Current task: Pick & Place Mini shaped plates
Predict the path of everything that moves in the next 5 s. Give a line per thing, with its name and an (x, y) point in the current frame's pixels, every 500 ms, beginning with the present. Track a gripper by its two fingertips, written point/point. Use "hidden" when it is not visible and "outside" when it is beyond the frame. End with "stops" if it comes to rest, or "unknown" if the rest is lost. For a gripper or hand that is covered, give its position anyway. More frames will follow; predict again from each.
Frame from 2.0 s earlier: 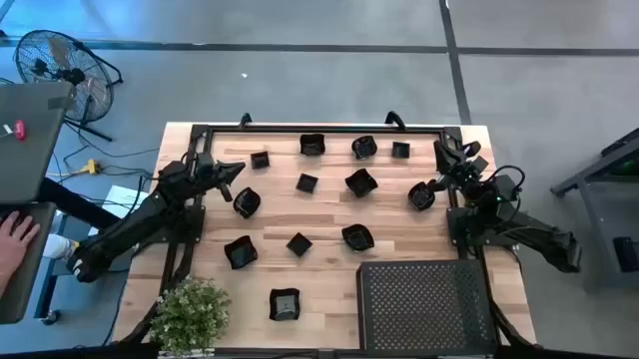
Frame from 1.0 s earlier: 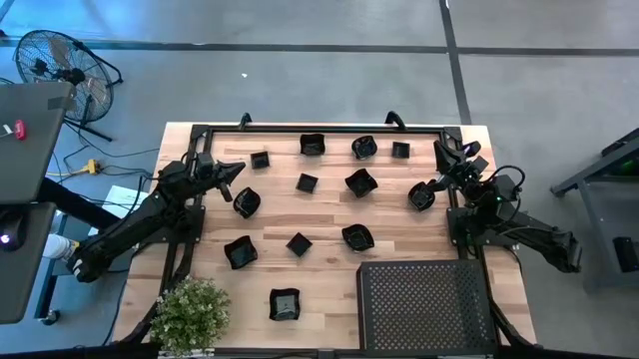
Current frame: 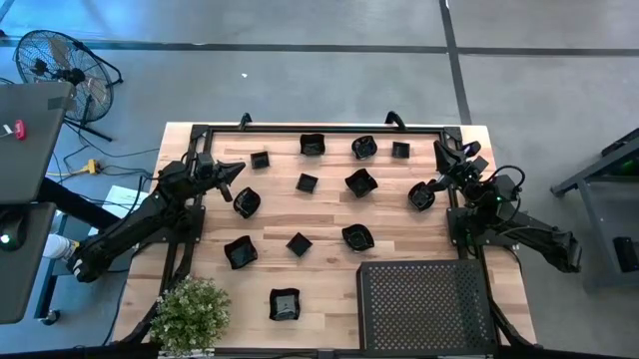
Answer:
robot's right gripper: (434, 142)/(434, 141) (434, 142)/(434, 141) (429, 143)/(429, 143) (399, 156)/(399, 156) (422, 184)/(422, 184) (429, 184)/(431, 183) (426, 185)/(431, 182) stops

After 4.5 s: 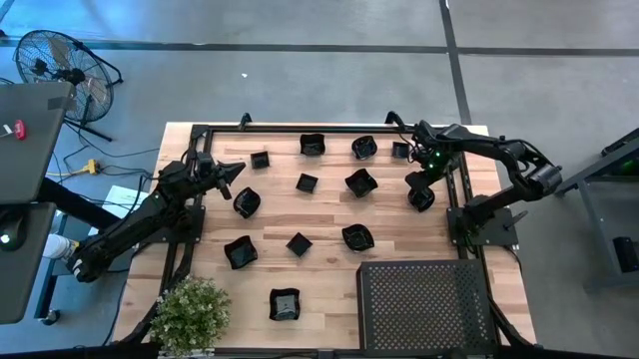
black leaf-shaped mini plate: (421, 196) (420, 200) (419, 203) (415, 207) (416, 206) (431, 233) (464, 275) (476, 296) (461, 313) (420, 322) (402, 325)
robot's right gripper: (423, 187)/(427, 185) (424, 187)/(428, 185) (418, 190)/(421, 188) (417, 196)/(418, 196) (422, 195)/(422, 195) (433, 209)/(433, 209) (468, 258)/(468, 258) (476, 279)/(476, 279) (462, 293)/(462, 293) (418, 308)/(418, 308) (407, 308)/(407, 308)

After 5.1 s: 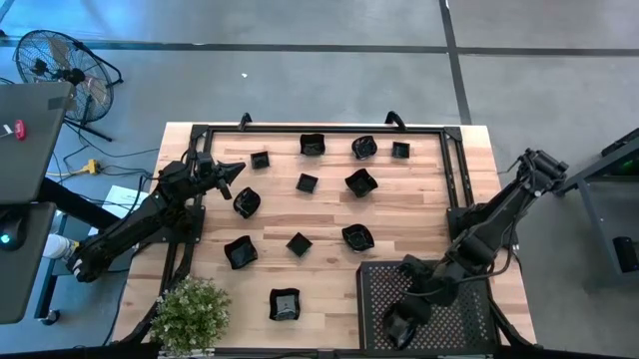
black wavy square mini plate: (361, 182) (361, 182) (361, 182) (361, 182) (361, 182) (361, 182) (362, 182) (367, 181) (396, 199) (417, 245) (434, 298)
robot's left gripper: (246, 166)/(246, 166) (246, 166)/(246, 166) (247, 169)/(247, 169) (252, 171)/(252, 171) (256, 165)/(256, 165) stops
robot's right gripper: (404, 308)/(404, 308) (403, 310)/(404, 308) (404, 281)/(405, 279) (380, 200)/(380, 200) (365, 184)/(365, 184) (375, 180)/(380, 179) (372, 183)/(374, 182) (376, 178)/(376, 178) (409, 197)/(409, 197) (422, 243)/(423, 243) (446, 293)/(446, 293)

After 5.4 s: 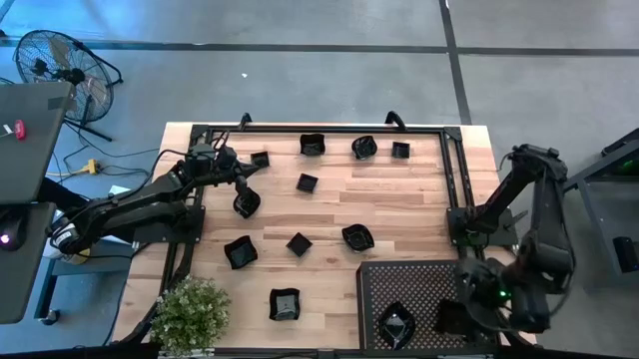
black wavy square mini plate: (454, 318) (460, 325) (466, 330) stops
small black square mini plate: (307, 183) (307, 183) (307, 183) (307, 183) (307, 183) (307, 183) (307, 184) (313, 182) (328, 181) (340, 186) (341, 186)
robot's left gripper: (259, 167)/(259, 167) (258, 166)/(258, 167) (259, 167)/(259, 167) (263, 167)/(263, 167) (275, 179)/(275, 179) (291, 177)/(294, 178) (297, 182)/(301, 184) (301, 184)/(301, 185) (323, 179)/(323, 179) (332, 183)/(332, 183) (334, 183)/(334, 183)
robot's right gripper: (467, 307)/(467, 307) (471, 311)/(471, 311) (476, 318)/(477, 312) (450, 280)/(450, 279) (407, 237)/(407, 237) (382, 208)/(382, 208) (380, 200)/(380, 200) (380, 198)/(380, 198) (370, 186)/(370, 186) (350, 183)/(354, 180) (348, 183)/(350, 182)

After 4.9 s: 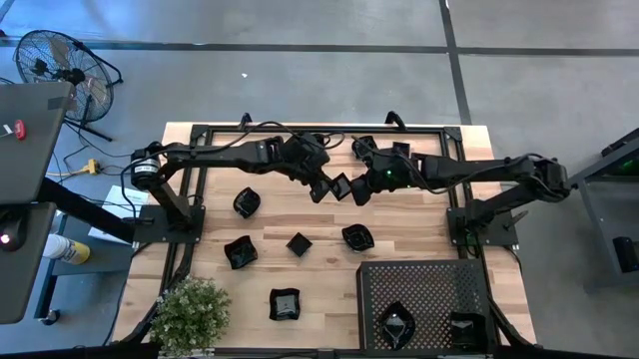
small black square mini plate: (340, 186) (341, 186) (373, 212) (404, 238) (421, 278) (425, 287) stops
robot's left gripper: (333, 183)/(333, 183) (334, 182)/(334, 183) (324, 161)/(326, 165) (331, 166)/(331, 166) (327, 182)/(327, 182) (326, 183)/(326, 183) (318, 182)/(318, 183) (308, 187)/(308, 187) stops
robot's right gripper: (348, 184)/(350, 182) (349, 184)/(349, 184) (365, 180)/(365, 180) (409, 234)/(409, 233) (426, 274)/(426, 274) (428, 279)/(428, 279) (428, 272)/(427, 268) (381, 226)/(381, 226) (378, 174)/(380, 173) (407, 153)/(417, 154) (404, 148)/(415, 149)

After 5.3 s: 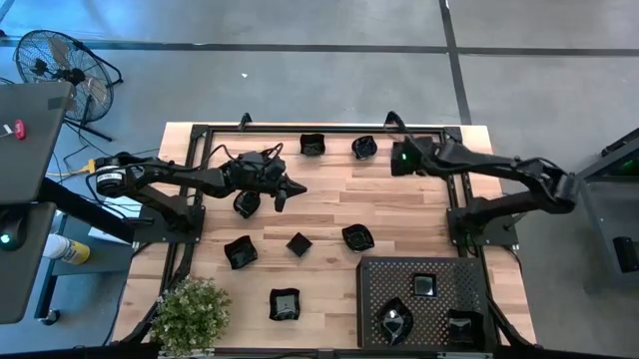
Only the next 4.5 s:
robot's right gripper: (409, 165)/(419, 165) (405, 173)/(405, 173) (407, 155)/(415, 157) (403, 156)/(413, 159) (403, 154)/(409, 157) (398, 150)/(407, 154) (395, 174)/(396, 174) (397, 146)/(397, 146) (398, 131)/(398, 131) (394, 135)/(394, 135)

